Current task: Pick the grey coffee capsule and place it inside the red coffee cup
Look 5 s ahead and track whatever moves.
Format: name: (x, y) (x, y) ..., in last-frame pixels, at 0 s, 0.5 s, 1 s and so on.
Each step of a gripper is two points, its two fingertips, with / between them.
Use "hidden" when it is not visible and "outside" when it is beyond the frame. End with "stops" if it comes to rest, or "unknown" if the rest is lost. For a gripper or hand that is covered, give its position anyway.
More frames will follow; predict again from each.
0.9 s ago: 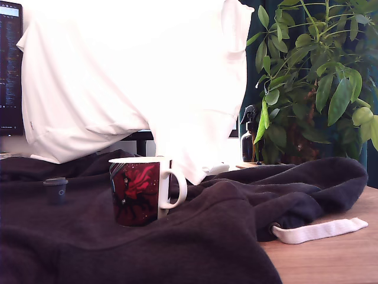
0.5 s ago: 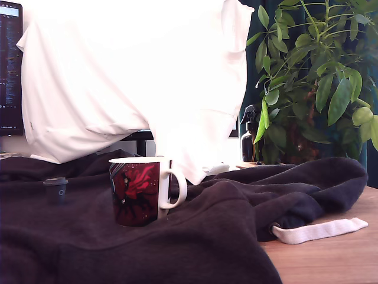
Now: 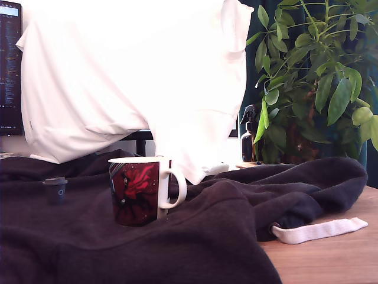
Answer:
grey coffee capsule: (56, 191) (56, 191) (56, 191) (56, 191) (56, 191) (61, 186) (95, 152) (129, 119) (130, 135) (125, 157) hidden
gripper: outside outside (25, 111)/(49, 107) (51, 169)/(84, 169) (49, 191)/(80, 190) (58, 194)/(71, 194) (100, 142)/(106, 137) (146, 112)/(151, 106) (145, 139)/(152, 138) (141, 146)/(155, 144) (99, 91)/(116, 91)

